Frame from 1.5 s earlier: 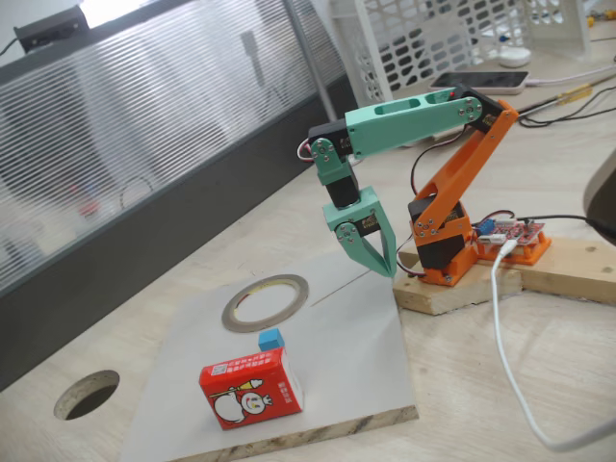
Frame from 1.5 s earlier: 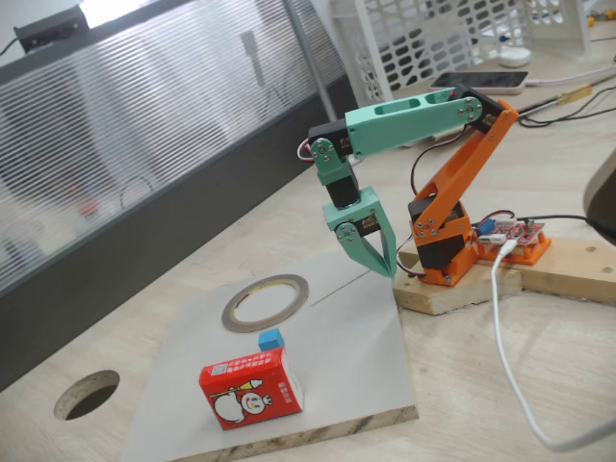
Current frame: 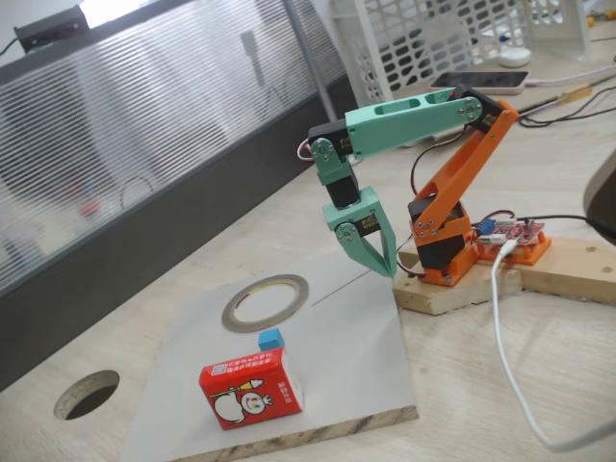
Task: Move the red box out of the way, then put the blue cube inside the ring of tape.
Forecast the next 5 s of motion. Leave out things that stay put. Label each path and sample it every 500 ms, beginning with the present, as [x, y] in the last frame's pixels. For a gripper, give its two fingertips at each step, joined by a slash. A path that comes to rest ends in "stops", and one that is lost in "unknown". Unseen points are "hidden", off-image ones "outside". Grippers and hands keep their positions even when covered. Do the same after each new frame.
red box: [251, 388] [251, 388] [251, 388] [251, 388] [251, 388] [251, 388] [251, 389] [250, 390] [250, 391] [252, 406] [257, 446]
green robot gripper: [391, 277]/[394, 276] [370, 284]/[373, 283] [350, 291]/[353, 290] [313, 299]/[317, 298] [288, 325]/[292, 323] [278, 349]/[282, 347] [268, 356]/[272, 354] [277, 368]/[282, 366] [281, 375]/[285, 372] [270, 382]/[275, 380] [238, 397]/[242, 395]

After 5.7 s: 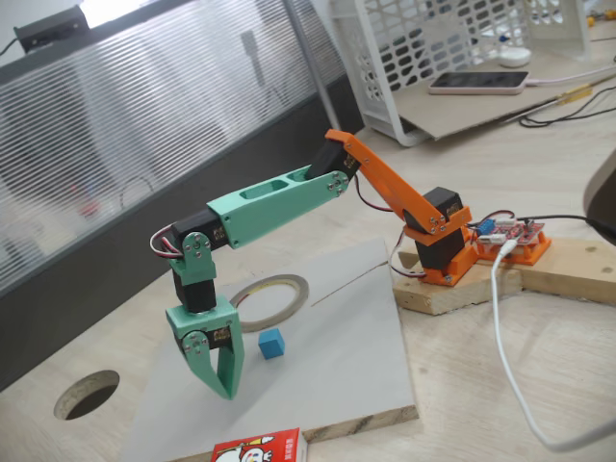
green robot gripper: [229, 399]/[233, 398] [255, 353]/[259, 351] [250, 334]/[254, 332] [257, 314]/[261, 313] [263, 301]/[267, 300] [261, 305]/[268, 303] [257, 312]/[268, 307] [270, 322]/[301, 298] [265, 327]/[302, 299] [249, 332]/[297, 304] [250, 343]/[298, 315]

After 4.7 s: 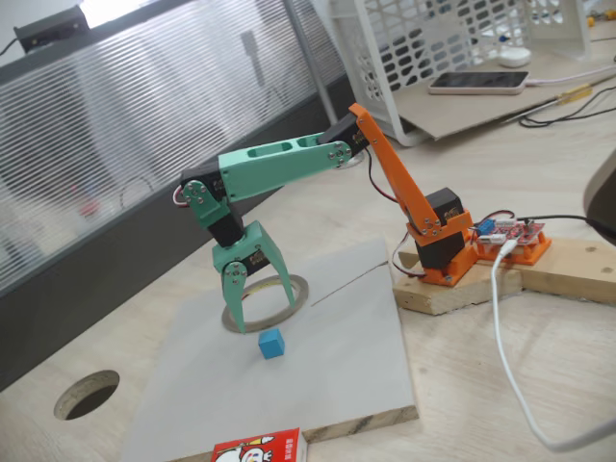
blue cube: [271, 344] [271, 344] [274, 343] [275, 343] [275, 343] [275, 343] [281, 341] [294, 335] [307, 330] [312, 328] [312, 328]
green robot gripper: [243, 334]/[294, 306] [255, 348]/[301, 320] [262, 358]/[307, 328] [266, 364]/[310, 333] [266, 364]/[310, 333] [266, 364]/[310, 333] [271, 361]/[311, 333] [282, 353]/[311, 333] [294, 346]/[311, 332] [298, 343]/[311, 332] [296, 340]/[309, 330]

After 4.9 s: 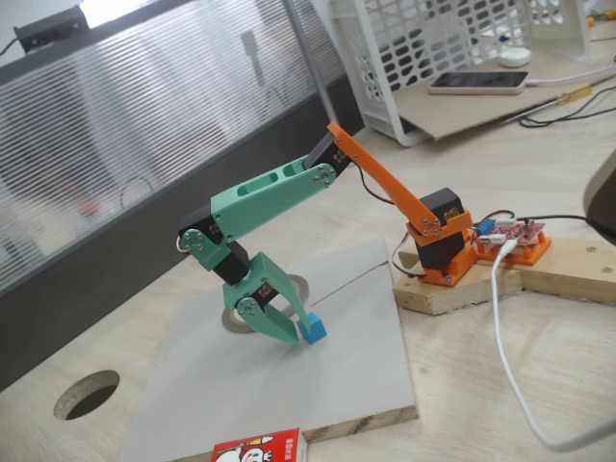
green robot gripper: [298, 343]/[311, 332] [286, 331]/[299, 321] [285, 329]/[298, 319] [275, 293]/[290, 285] [276, 281]/[291, 273] [309, 288]/[323, 278] [320, 287]/[333, 276] [305, 296]/[320, 288] [307, 305]/[321, 297] [307, 326]/[337, 300] [298, 332]/[347, 300]

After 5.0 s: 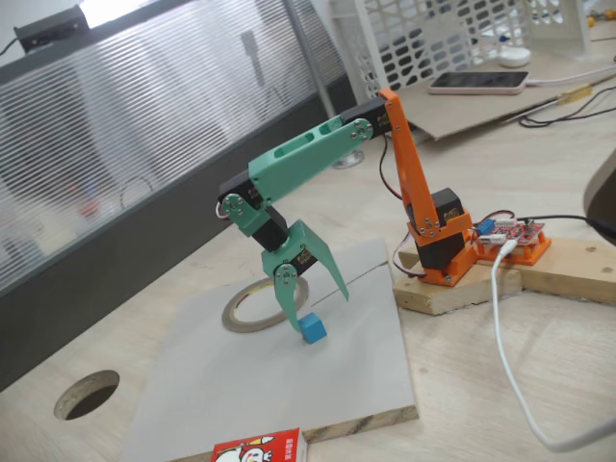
blue cube: [312, 328] [312, 328] [312, 328] [312, 328] [312, 328] [312, 328] [312, 328] [312, 328] [305, 323] [287, 309] [269, 295]
green robot gripper: [298, 332]/[347, 300] [288, 337]/[338, 309] [285, 344]/[337, 316] [293, 352]/[343, 321] [295, 355]/[345, 322] [294, 356]/[343, 324] [291, 356]/[340, 327] [290, 356]/[340, 327] [285, 349]/[330, 324] [272, 331]/[306, 315] [260, 313]/[282, 306]

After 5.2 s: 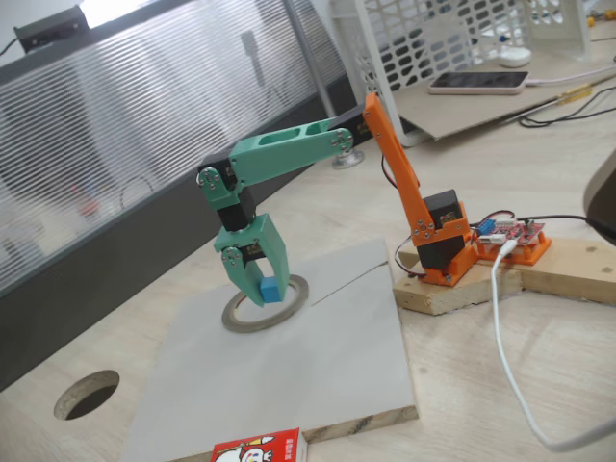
blue cube: [270, 290] [263, 296] [262, 296] [261, 299] stops
green robot gripper: [262, 307]/[283, 300] [253, 310]/[274, 307] [252, 311]/[272, 308] [247, 311]/[270, 308] [231, 299]/[258, 297] [238, 273]/[265, 270] [282, 262]/[306, 254] [316, 255]/[332, 250] [350, 249]/[358, 246] [369, 249]/[373, 248] [372, 253]/[375, 252]

